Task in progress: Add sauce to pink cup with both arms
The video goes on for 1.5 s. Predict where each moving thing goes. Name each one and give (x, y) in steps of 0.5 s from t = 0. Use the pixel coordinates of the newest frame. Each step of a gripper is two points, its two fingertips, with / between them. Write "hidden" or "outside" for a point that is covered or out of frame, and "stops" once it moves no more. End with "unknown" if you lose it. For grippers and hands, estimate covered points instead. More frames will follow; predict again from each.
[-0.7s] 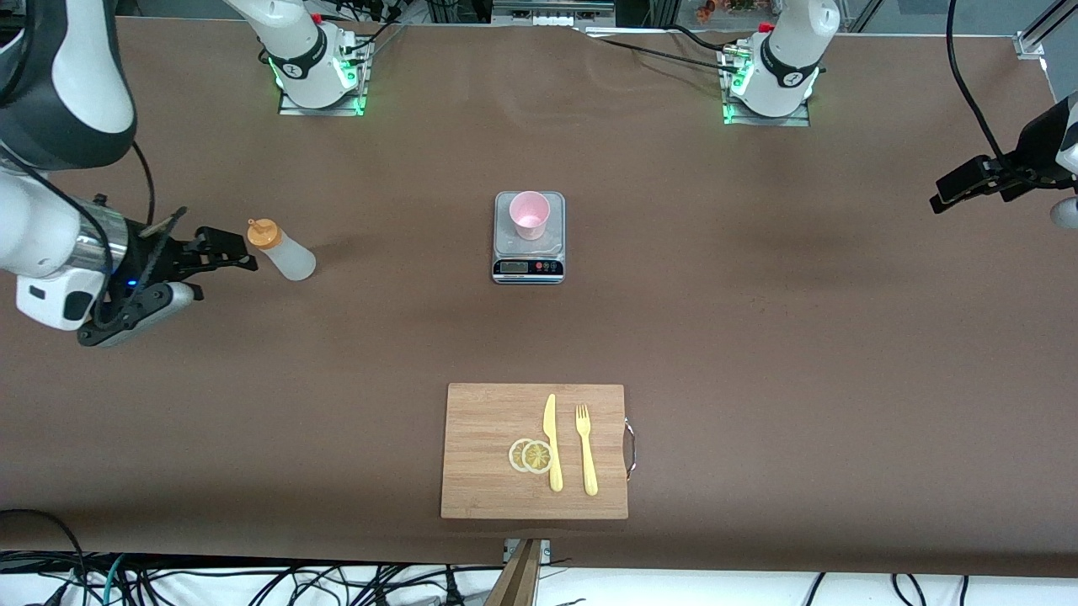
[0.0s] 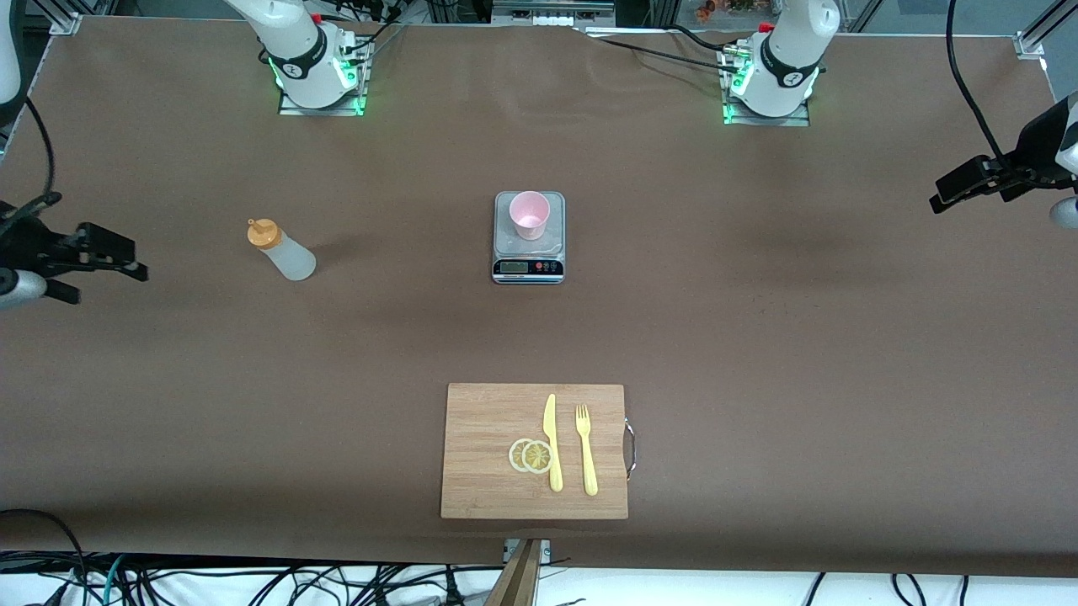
robot's right gripper: (82, 297)/(145, 276) (42, 258)/(114, 244) (53, 214)/(121, 214) (62, 216)/(129, 217)

